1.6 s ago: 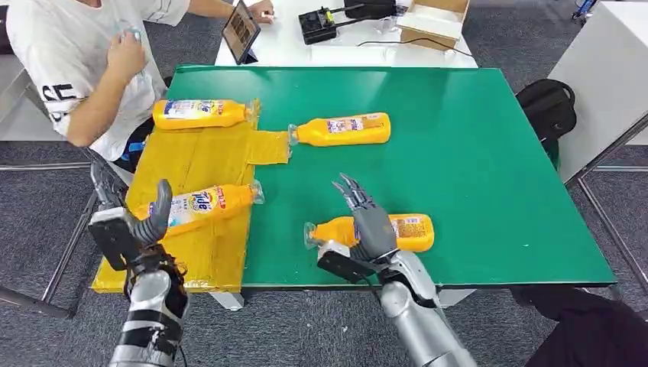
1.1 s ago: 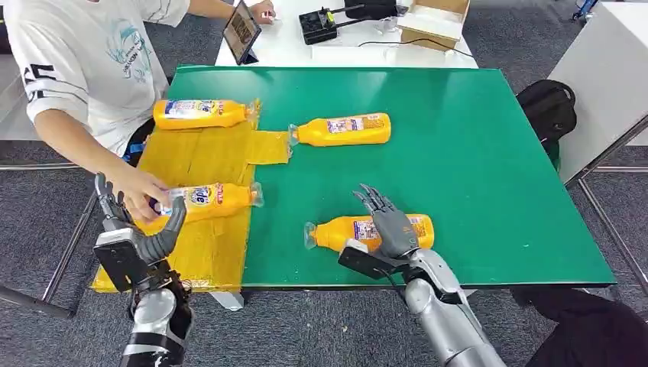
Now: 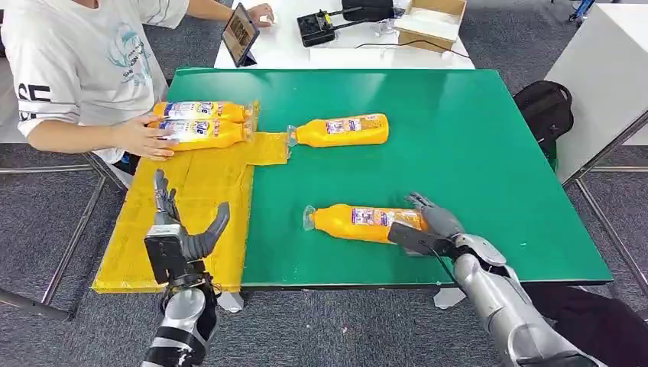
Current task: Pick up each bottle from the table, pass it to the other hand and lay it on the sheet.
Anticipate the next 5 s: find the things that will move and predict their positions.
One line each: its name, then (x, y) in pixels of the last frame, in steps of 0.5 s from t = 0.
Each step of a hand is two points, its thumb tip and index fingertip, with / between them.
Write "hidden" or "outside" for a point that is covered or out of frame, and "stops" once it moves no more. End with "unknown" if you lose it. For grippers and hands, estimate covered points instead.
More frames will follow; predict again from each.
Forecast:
orange detergent bottle: (368, 223) (342, 218) (326, 228) (347, 192) (375, 157) (336, 189) (314, 201) (303, 211) (296, 220) (290, 229) (276, 230)
left robot hand: (225, 204)/(159, 170) (233, 202)/(169, 167) (238, 203)/(175, 168) (238, 207)/(176, 173) (237, 210)/(176, 178) (293, 236)/(268, 178) (299, 239)/(273, 185) (303, 241)/(275, 186) (308, 245)/(285, 186) (315, 252)/(301, 184) (315, 251)/(296, 187)
right robot hand: (397, 241)/(407, 199) (379, 235)/(380, 204) (364, 246)/(362, 211) (376, 228)/(390, 188) (393, 211)/(422, 167) (362, 237)/(392, 191) (344, 250)/(371, 200) (337, 258)/(359, 206) (328, 265)/(346, 214) (315, 271)/(331, 220) (305, 274)/(317, 221)
human hand (person in white shirt) on the left: (158, 117)/(176, 133) (152, 51)/(162, 61) (168, 80)/(172, 87) outside outside outside outside outside outside outside outside

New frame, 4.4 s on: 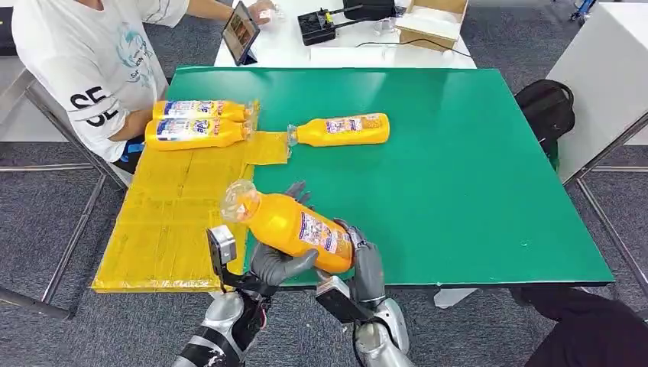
orange detergent bottle: (294, 228) (278, 230) (270, 226) (262, 225) (258, 217) (231, 204) (186, 192) (197, 203) (198, 209) (200, 203) (200, 204)
orange detergent bottle: (341, 130) (341, 130) (341, 130) (341, 130) (341, 130) (352, 162) (370, 215) (370, 234) stops
white handheld controller: hidden hidden hidden hidden (607, 358) (583, 352) (543, 343) (531, 345) (528, 345) (542, 341) (582, 336)
left robot hand: (315, 252)/(302, 183) (316, 252)/(297, 187) (313, 245)/(296, 193) (304, 238)/(293, 205) (300, 231)/(280, 198) (260, 219)/(239, 184) (194, 207)/(179, 170) (200, 216)/(196, 181) (202, 220)/(199, 185) (202, 214)/(198, 175) (209, 201)/(203, 169)
right robot hand: (318, 270)/(335, 220) (306, 274)/(319, 221) (300, 274)/(311, 221) (292, 271)/(304, 220) (281, 278)/(300, 215) (306, 266)/(326, 194) (356, 238)/(372, 162) (371, 238)/(394, 154) (369, 237)/(390, 155) (364, 237)/(378, 158) (364, 231)/(375, 160)
human hand (person in white shirt) on the left: outside outside outside (125, 27)/(137, 24) (232, 82)/(248, 75) (313, 148)/(328, 148) (328, 199)/(338, 211) (302, 170)/(323, 183) (189, 34)/(201, 43) (129, 61)/(142, 60) (153, 93)/(160, 100)
human hand (operator in black): outside outside outside outside (624, 357)/(593, 352) (598, 351)/(569, 344) (555, 341)/(528, 332) (541, 341)/(514, 334) (538, 341)/(508, 333) (556, 337)/(522, 328) (600, 333)/(563, 317)

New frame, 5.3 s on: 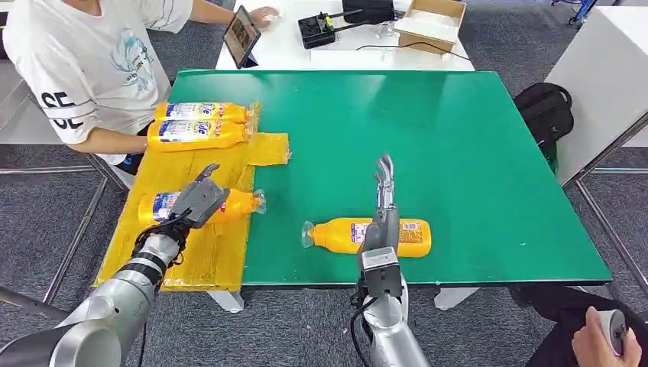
orange detergent bottle: (199, 207) (198, 207) (198, 207) (196, 195) (193, 176) (196, 158) stops
orange detergent bottle: (370, 236) (370, 236) (370, 236) (370, 235) (370, 233) (384, 224) (396, 214) (407, 217) (407, 211) (380, 171) (394, 165)
left robot hand: (221, 191)/(217, 165) (184, 153)/(163, 132) (198, 184)/(143, 158) (209, 199)/(143, 167) (219, 205)/(154, 167) (227, 206)/(164, 169) (239, 203)/(180, 165) (245, 204)/(189, 164) (249, 205)/(194, 165) (263, 211)/(210, 171) (283, 217)/(237, 168)
right robot hand: (369, 227)/(381, 161) (339, 231)/(358, 166) (349, 237)/(356, 184) (360, 241)/(361, 193) (373, 243)/(370, 198) (389, 236)/(387, 192) (405, 235)/(403, 190) (417, 235)/(408, 199) (415, 233)/(415, 197) (385, 206)/(409, 163) (392, 202)/(428, 160)
human hand (person in white shirt) on the left: outside outside outside outside (168, 155)/(162, 174) (142, 59)/(157, 57) (219, 53)/(232, 44) (225, 57)/(237, 52) (217, 58)/(226, 55) (224, 53)/(235, 48) (228, 53)/(242, 44)
human hand (person in white shirt) on the right: (267, 24)/(279, 14) (267, 22)/(273, 2) (267, 22)/(277, 9) stops

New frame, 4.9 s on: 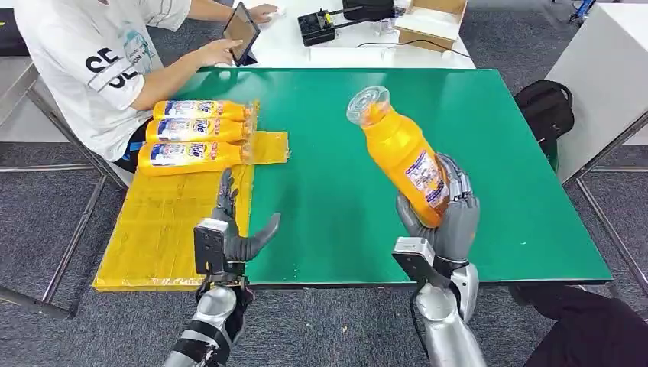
orange detergent bottle: (404, 159) (356, 188) (317, 198) (278, 209) (260, 215) (255, 215) (253, 211) (247, 200) (216, 183) (202, 186) (194, 200)
white handheld controller: hidden hidden hidden hidden hidden hidden hidden hidden (589, 352) (550, 343) (524, 339)
left robot hand: (277, 214)/(228, 169) (305, 227)/(275, 165) (312, 230)/(285, 171) (319, 233)/(295, 177) (303, 229)/(281, 179) (287, 222)/(277, 183) (289, 218)/(271, 184) (284, 207)/(259, 174) (239, 187)/(198, 160) (221, 196)/(202, 162) (211, 213)/(208, 177)
right robot hand: (400, 197)/(437, 155) (361, 222)/(389, 179) (333, 240)/(350, 188) (304, 258)/(312, 197) (285, 260)/(293, 203) (277, 253)/(288, 202) (276, 257)/(288, 197) (267, 274)/(283, 198) (318, 248)/(331, 174) (355, 239)/(374, 162) (376, 232)/(396, 154)
human hand (person in white shirt) on the left: (229, 52)/(243, 42) (227, 57)/(238, 53) (226, 56)/(238, 52) (226, 56)/(238, 52) (224, 56)/(236, 52) (223, 55)/(234, 51) (224, 54)/(236, 48) (226, 55)/(239, 49) (225, 56)/(237, 51) (215, 56)/(225, 53) (211, 57)/(220, 55)
human hand (operator in black): outside outside outside outside outside outside outside outside (599, 358)/(573, 343) (565, 342)/(537, 328) (541, 333)/(512, 321)

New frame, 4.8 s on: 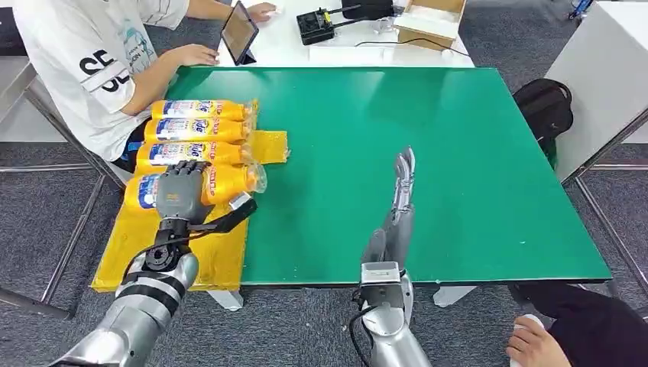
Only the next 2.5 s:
orange detergent bottle: (193, 188) (196, 208) stops
white handheld controller: (528, 338) (528, 336) (541, 336) (565, 336) hidden hidden
left robot hand: (210, 201)/(205, 162) (212, 220)/(211, 184) (210, 217)/(208, 180) (212, 202)/(207, 170) (179, 174)/(152, 158) (156, 160)/(91, 144)
right robot hand: (377, 233)/(400, 155) (368, 231)/(385, 155) (358, 229)/(371, 156) (352, 227)/(363, 157) (349, 230)/(365, 163) (330, 232)/(367, 170)
human hand (person in white shirt) on the left: (210, 56)/(219, 54) (211, 57)/(220, 55) (212, 58)/(221, 56) (213, 59)/(222, 58) (214, 59)/(223, 58) (223, 54)/(235, 47)
human hand (operator in black): (545, 333)/(515, 319) (544, 329)/(513, 320) (561, 330)/(526, 319) (587, 331)/(550, 317) outside outside

